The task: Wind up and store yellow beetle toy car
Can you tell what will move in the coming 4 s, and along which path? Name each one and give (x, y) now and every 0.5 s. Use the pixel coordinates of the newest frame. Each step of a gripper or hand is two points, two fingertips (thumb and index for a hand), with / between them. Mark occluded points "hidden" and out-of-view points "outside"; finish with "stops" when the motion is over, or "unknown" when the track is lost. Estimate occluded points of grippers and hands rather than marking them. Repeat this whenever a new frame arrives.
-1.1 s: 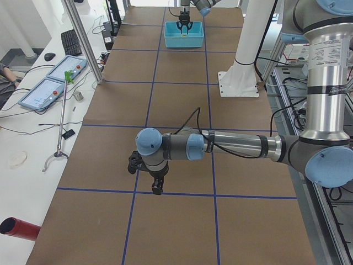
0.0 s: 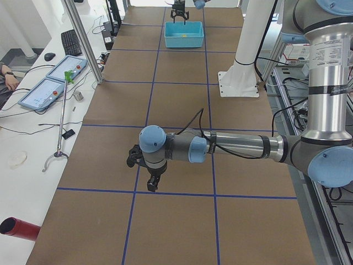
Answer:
human hand: (18, 82)/(15, 89) outside outside outside outside (8, 70)/(10, 75) (11, 72)/(13, 77) (15, 75)/(17, 79) (18, 78)/(20, 82)
robot's left gripper: (155, 188)/(163, 169) (156, 190)/(163, 171) (157, 192)/(165, 174) (158, 194)/(166, 176) stops
robot's right gripper: (184, 26)/(175, 24) (179, 11)/(172, 8) (182, 2)/outside (180, 2)/outside (176, 3)/outside (175, 9)/(177, 5) (174, 9)/(176, 5) stops

